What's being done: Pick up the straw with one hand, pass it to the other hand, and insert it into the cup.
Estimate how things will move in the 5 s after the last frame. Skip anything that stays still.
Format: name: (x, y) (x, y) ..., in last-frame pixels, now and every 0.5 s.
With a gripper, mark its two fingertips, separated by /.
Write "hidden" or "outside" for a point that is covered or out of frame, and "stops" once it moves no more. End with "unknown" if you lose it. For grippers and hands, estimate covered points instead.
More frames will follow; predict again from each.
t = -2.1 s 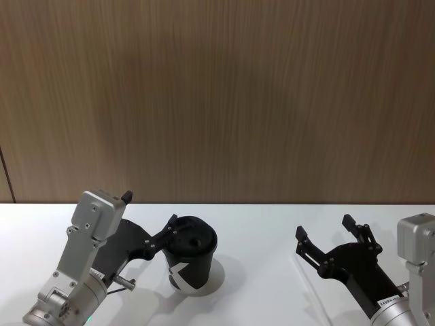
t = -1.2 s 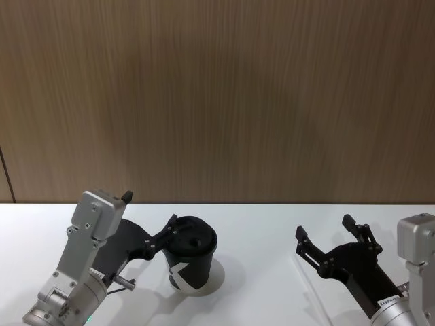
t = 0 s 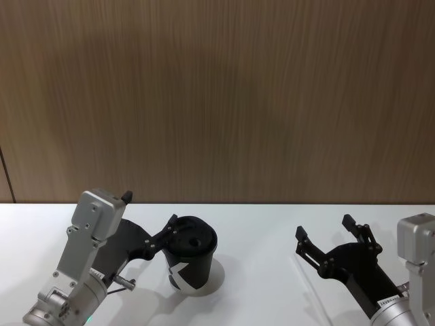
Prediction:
robot's right gripper: (301, 228)/(347, 217) (301, 228)/(347, 216) (301, 228)/(347, 216) (303, 230)/(349, 216) (307, 244)/(351, 225) (309, 274)/(351, 254) (299, 294)/(342, 276) (298, 291)/(341, 276) (301, 289)/(344, 275) (306, 288)/(349, 276) (306, 295)/(349, 284)

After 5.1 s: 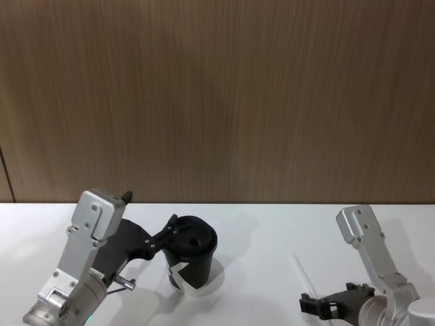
white straw: (315, 294) (315, 294) (315, 294) (316, 295) (321, 295) (324, 297) (323, 269) (321, 241) (313, 217) (305, 193) (298, 172)
robot's left gripper: (130, 192)/(173, 216) (130, 192)/(173, 216) (130, 192)/(173, 216) (130, 192)/(173, 216) (130, 192)/(173, 216) (130, 192)/(173, 216) (130, 192)/(173, 216) (130, 192)/(173, 216) (130, 190)/(173, 214) (134, 183)/(177, 207) (147, 169)/(190, 195)
robot's right gripper: (306, 297)/(349, 286) (304, 302)/(346, 291) (304, 304)/(339, 294) (310, 301)/(331, 295) (323, 300)/(327, 299) (327, 302)/(328, 301) (327, 274)/(329, 274) (320, 233)/(322, 233) (306, 197)/(308, 196) (302, 176)/(303, 176) (299, 167)/(300, 166)

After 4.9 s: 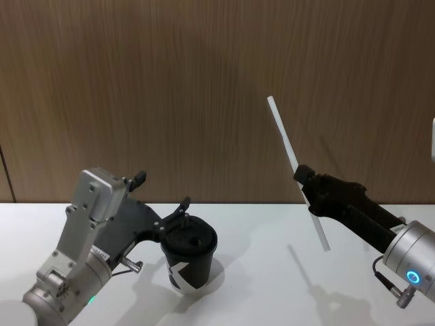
white straw: (298, 173) (295, 171) (291, 177) (290, 187) (291, 194) (292, 201) (292, 209) (285, 212) (280, 214) (277, 219) (274, 227)
robot's left gripper: (144, 172)/(187, 198) (162, 159)/(203, 186) (178, 157)/(216, 184) (189, 164)/(224, 189) (205, 171)/(237, 195) (219, 176)/(248, 200) (231, 177)/(259, 202) (237, 179)/(265, 204) (237, 182)/(266, 207) (240, 185)/(267, 210) (242, 187)/(270, 212)
robot's right gripper: (300, 168)/(301, 168) (297, 166)/(299, 166) (292, 173)/(293, 173) (293, 184)/(294, 183) (296, 191)/(297, 190) (297, 199)/(298, 198) (295, 207)/(296, 206) (287, 211)/(288, 210) (282, 211)/(283, 210) (279, 216)/(280, 216) (277, 223)/(278, 223)

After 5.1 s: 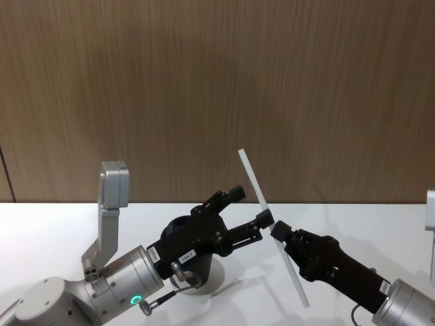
white straw: (274, 228) (269, 235) (264, 242) (263, 238) (263, 234) (263, 236) (264, 238) (264, 238) (264, 239) (262, 239) (257, 236)
robot's left gripper: (243, 188)/(270, 212) (242, 190)/(269, 213) (239, 191)/(266, 214) (237, 192)/(264, 214) (237, 193)/(263, 216) (238, 192)/(263, 214) (244, 181)/(268, 204) (251, 184)/(266, 197) (251, 189)/(254, 192) (247, 190)/(248, 191) (243, 191)/(244, 192)
robot's right gripper: (276, 225)/(277, 225) (272, 235)/(272, 234) (265, 238)/(266, 238) (263, 234)/(263, 234) (265, 231)/(266, 231) (264, 234)/(265, 233) (265, 236)/(266, 235) (267, 236)/(267, 236) (268, 236)/(268, 235) (267, 235)/(268, 234) (262, 235)/(268, 230)

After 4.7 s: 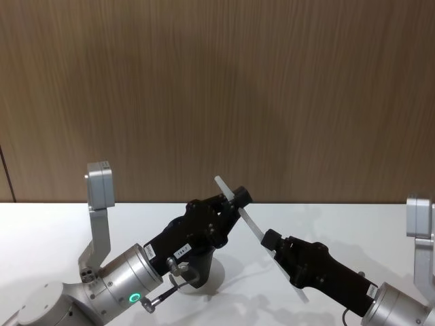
white straw: (262, 239) (254, 233) (249, 220) (244, 207) (239, 199) (234, 191) (218, 182) (186, 174) (164, 167) (169, 170) (173, 172)
robot's left gripper: (245, 190)/(246, 191) (241, 192)/(242, 193) (239, 178)/(241, 179) (240, 166)/(242, 167) (245, 161)/(246, 162) (240, 148)/(242, 150) (226, 139)/(228, 140) (190, 130)/(192, 132) (168, 124)/(170, 126) (161, 121)/(163, 123) (166, 125)/(168, 127)
robot's right gripper: (267, 234)/(268, 233) (259, 236)/(269, 228) (254, 241)/(274, 224) stops

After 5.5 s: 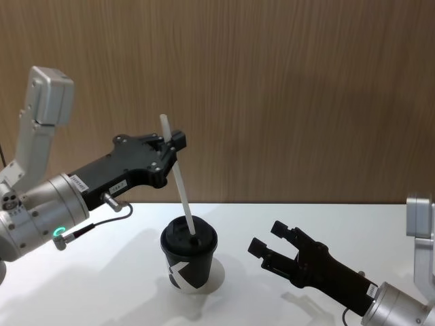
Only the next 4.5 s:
white straw: (178, 175) (178, 177) (178, 180) (179, 182) (179, 185) (181, 186) (181, 190) (181, 198) (187, 225) (190, 230)
robot's left gripper: (182, 134)/(183, 135) (184, 137)/(186, 139) (181, 140)/(183, 141) (180, 141)/(182, 142) (180, 144)/(182, 145) (182, 146)/(184, 147) (182, 150)/(184, 151) (182, 159)/(184, 160) (182, 165)/(190, 170) (176, 160)/(200, 174)

